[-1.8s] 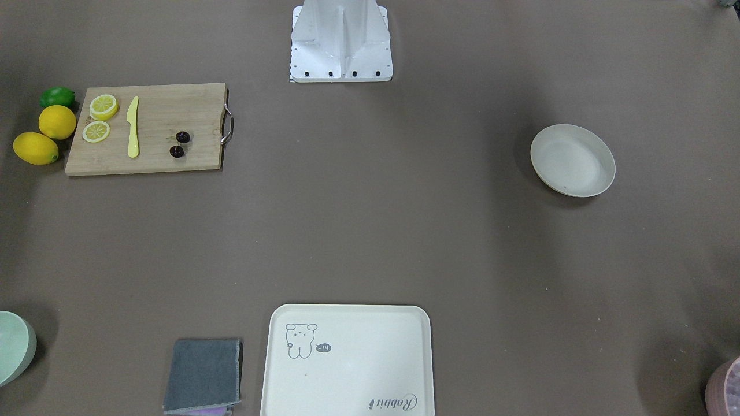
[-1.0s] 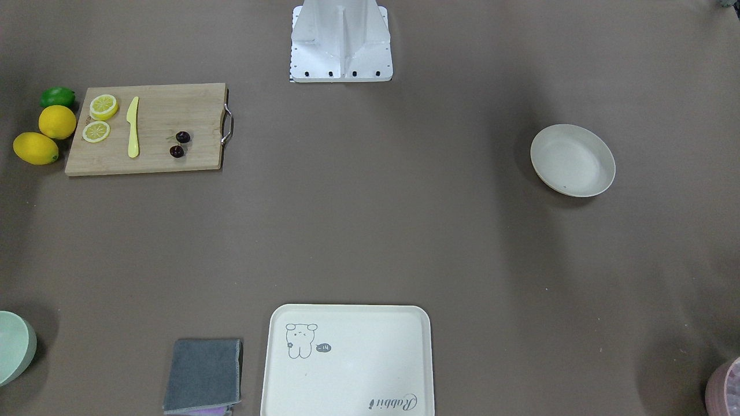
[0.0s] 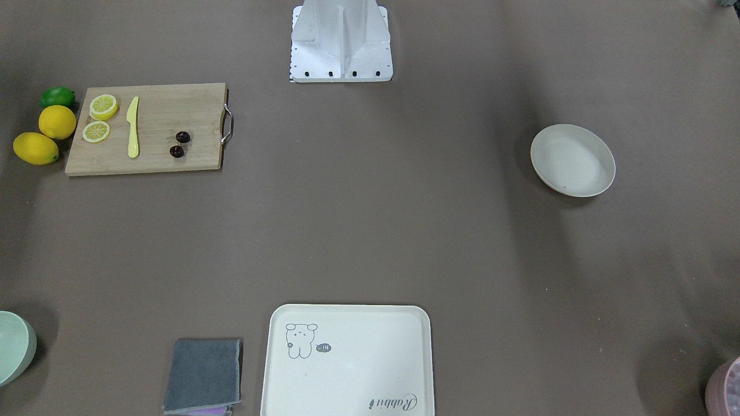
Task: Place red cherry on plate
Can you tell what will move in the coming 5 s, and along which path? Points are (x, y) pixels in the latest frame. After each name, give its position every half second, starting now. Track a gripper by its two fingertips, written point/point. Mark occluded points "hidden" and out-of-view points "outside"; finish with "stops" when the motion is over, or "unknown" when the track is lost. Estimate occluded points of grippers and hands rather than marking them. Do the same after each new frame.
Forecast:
robot's left gripper: outside outside outside outside outside outside outside (713, 168)/(676, 159) (652, 175)/(621, 165) (616, 173)/(588, 164) (602, 160)/(596, 158)

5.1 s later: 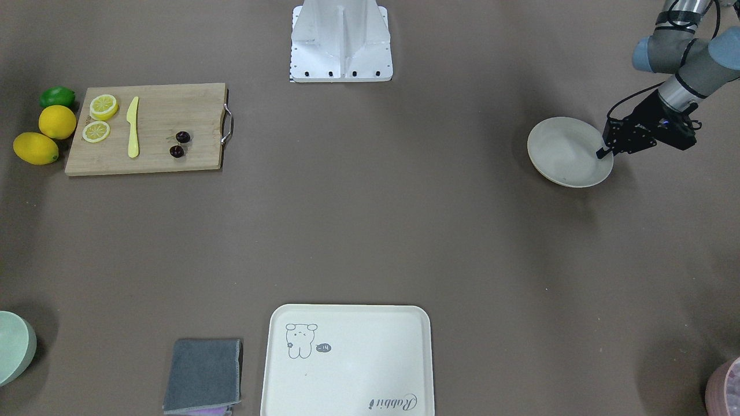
white round plate: (570, 151) (545, 167) (520, 182) (431, 186) (374, 183) (357, 178) (345, 174) stops
robot's left gripper: (603, 158)/(598, 156) (601, 157)/(599, 156) (567, 181)/(565, 181) (467, 194)/(465, 194) (387, 167)/(385, 167) (380, 163)/(378, 163) (395, 173)/(380, 172) (421, 185)/(388, 180) (435, 197)/(399, 186) stops
robot's right gripper: outside outside outside outside outside (1, 139)/outside (71, 142)/(18, 150) (142, 135)/(94, 139) (180, 136)/(138, 137) (192, 142)/(152, 142) (193, 150)/(159, 150)

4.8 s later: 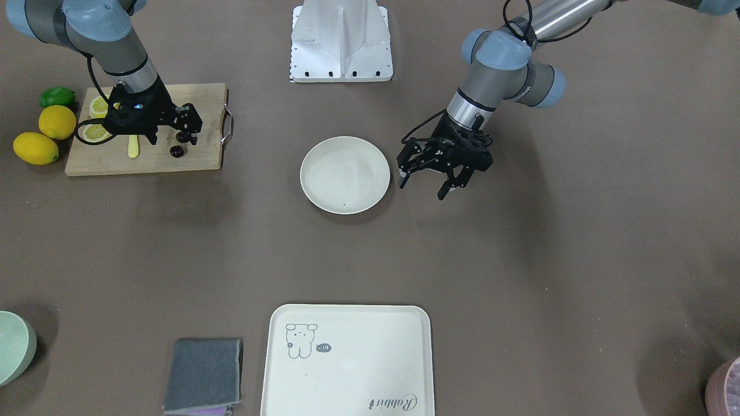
pair of dark red cherries: (179, 144) (179, 144) (188, 146) (205, 149) (256, 152) (307, 156) (322, 161) (332, 167) stops
robot's left gripper: (437, 199)/(400, 188) (437, 199)/(401, 189) (437, 199)/(400, 189) (438, 200)/(402, 190) (455, 214)/(417, 206) (506, 237)/(466, 231) (549, 242)/(508, 235) (580, 244)/(538, 236) (663, 241)/(616, 231) outside/(736, 211) outside
robot's right gripper: (194, 147)/(157, 146) (192, 153)/(162, 152) (185, 154)/(173, 154) (208, 154)/(195, 155) (264, 155)/(252, 157) (328, 166)/(316, 168) (341, 172)/(329, 174) (355, 168)/(327, 171) (340, 169)/(297, 171) (200, 183)/(146, 184) (19, 175)/outside

